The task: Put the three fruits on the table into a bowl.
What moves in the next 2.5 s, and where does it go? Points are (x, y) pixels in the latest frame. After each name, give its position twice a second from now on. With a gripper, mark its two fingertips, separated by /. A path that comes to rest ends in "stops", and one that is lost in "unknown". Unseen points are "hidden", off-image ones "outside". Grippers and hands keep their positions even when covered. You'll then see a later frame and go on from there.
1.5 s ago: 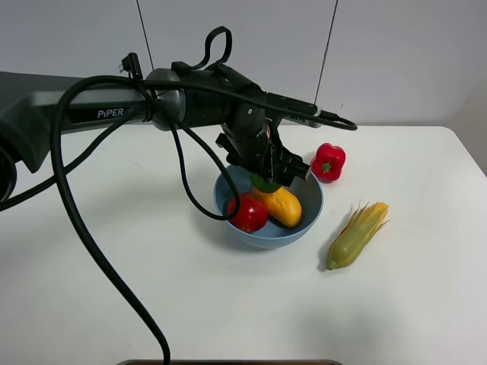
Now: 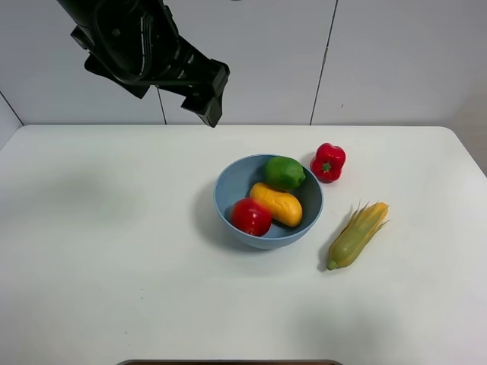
black robot gripper: (214, 127)/(142, 98) (134, 163)/(61, 136) (56, 221)/(0, 198) outside outside outside

